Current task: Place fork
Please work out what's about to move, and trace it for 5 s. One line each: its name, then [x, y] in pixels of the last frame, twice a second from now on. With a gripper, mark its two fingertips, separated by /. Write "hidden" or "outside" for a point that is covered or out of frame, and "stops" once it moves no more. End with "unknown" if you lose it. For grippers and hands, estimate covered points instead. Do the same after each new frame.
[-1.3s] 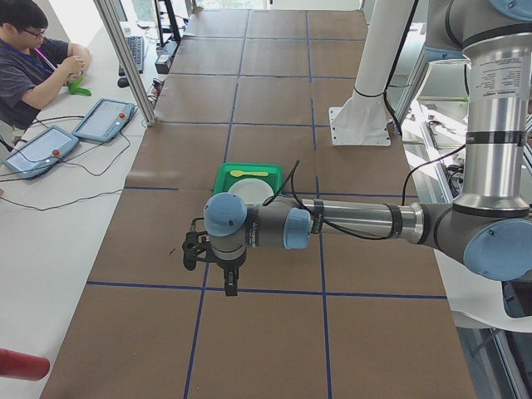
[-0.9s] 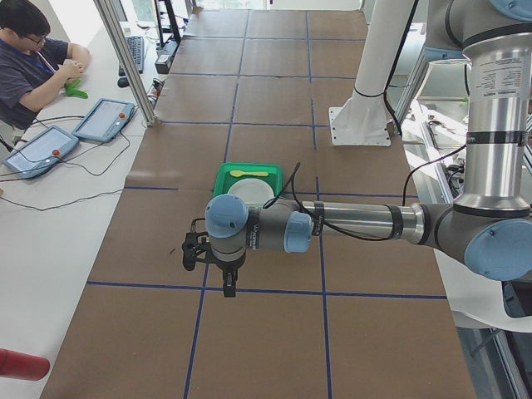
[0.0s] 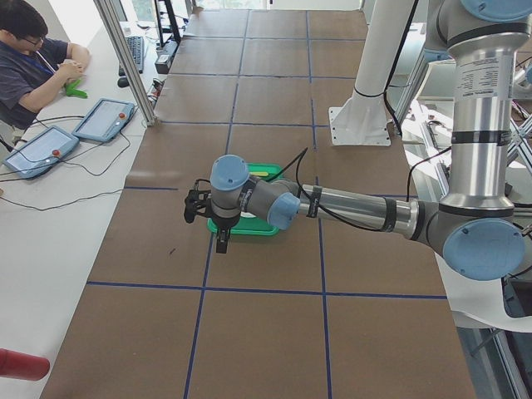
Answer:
pale green plastic fork: hidden hidden hidden [250, 204] [250, 204] [250, 204] [251, 202] [252, 199] [247, 202] [243, 211] [242, 218]
robot's left gripper: [222, 247]/[226, 221] [239, 209]/[241, 188] [246, 204]/[248, 186] [248, 210]/[250, 194] [250, 213]/[252, 197] [251, 212]/[253, 199] [252, 207]/[253, 204] [253, 202]/[253, 199] [248, 204]/[248, 201] [245, 219]/[246, 215] [244, 228]/[245, 225]

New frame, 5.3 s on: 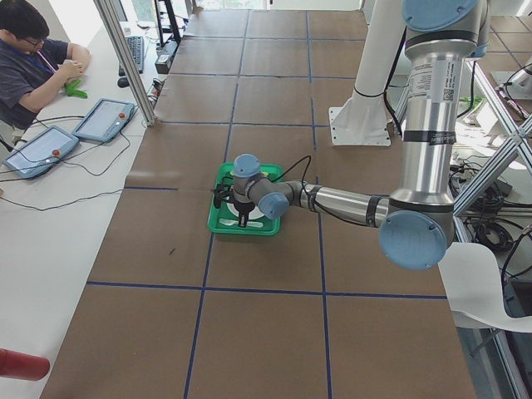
robot's left gripper: [243, 226]/[244, 223] [242, 224]/[243, 220] [244, 226]/[244, 222] [246, 225]/[247, 222] [248, 225]/[249, 221] [248, 228]/[249, 216] [249, 219]/[251, 199] [237, 200]/[242, 179] [215, 213]/[226, 192] [199, 254]/[215, 231] [220, 294]/[230, 264]

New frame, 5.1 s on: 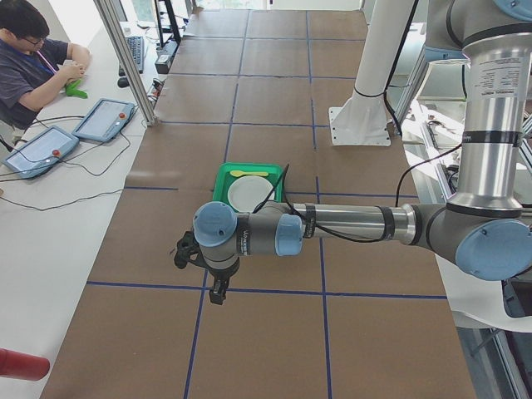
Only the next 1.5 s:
robot's left gripper: [222, 296]/[232, 265] [226, 303]/[235, 272] [227, 308]/[234, 277] [226, 305]/[231, 273]

